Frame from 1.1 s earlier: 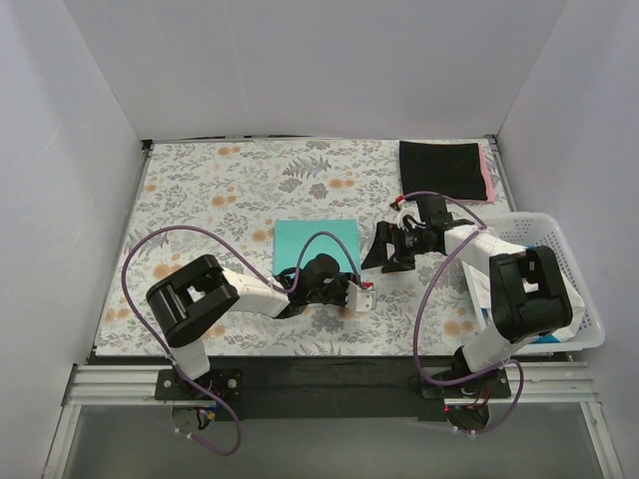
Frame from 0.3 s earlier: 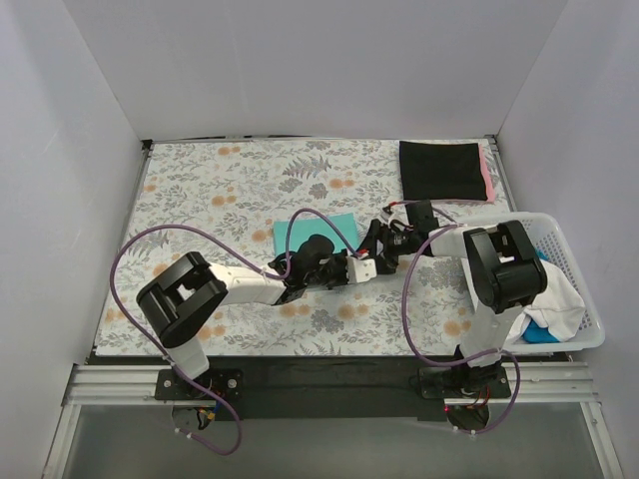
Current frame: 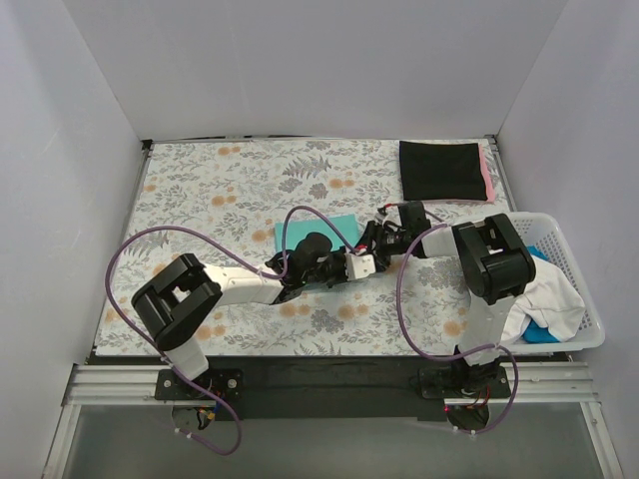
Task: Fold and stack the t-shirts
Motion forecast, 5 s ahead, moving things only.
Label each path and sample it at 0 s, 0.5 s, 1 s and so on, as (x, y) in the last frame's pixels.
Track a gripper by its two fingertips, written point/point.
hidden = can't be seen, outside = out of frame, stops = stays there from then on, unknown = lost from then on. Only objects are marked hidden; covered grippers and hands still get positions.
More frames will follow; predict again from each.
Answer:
folded teal t-shirt: (318, 250) (321, 246) (339, 218) (369, 176) (386, 170) (403, 163) (412, 158) (421, 158) (430, 158) (440, 163) (450, 169)
robot's left gripper: (360, 277)/(360, 277) (360, 275)/(360, 275) (326, 249)/(346, 264) (309, 267)/(332, 278) (308, 267)/(331, 279) (306, 268)/(329, 280) stops
robot's right gripper: (345, 259)/(354, 268) (342, 243)/(346, 246) (352, 201)/(353, 201) (384, 154)/(385, 154) (407, 146)/(408, 146) (413, 141)/(413, 140) (420, 133)/(420, 132) (431, 134)/(432, 133) (447, 133)/(448, 133) (451, 139)/(452, 139) (450, 150)/(479, 138)

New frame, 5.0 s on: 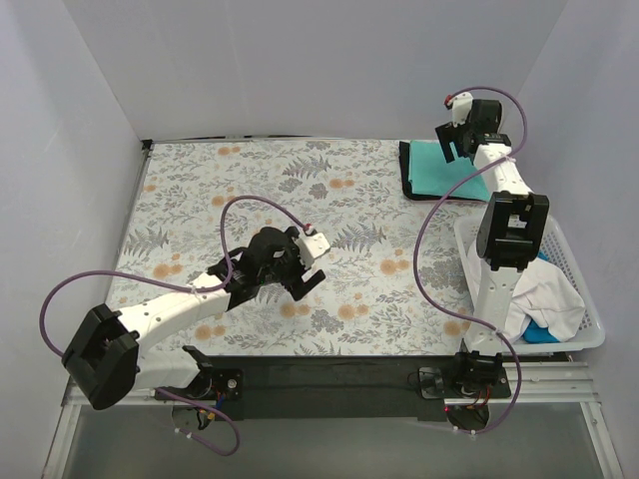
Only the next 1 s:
robot's left gripper: (301, 269)/(326, 280) (279, 224)/(299, 211) (229, 220)/(242, 196)
robot's right gripper: (450, 150)/(478, 138) (450, 138)/(482, 124) (390, 201)/(416, 183)

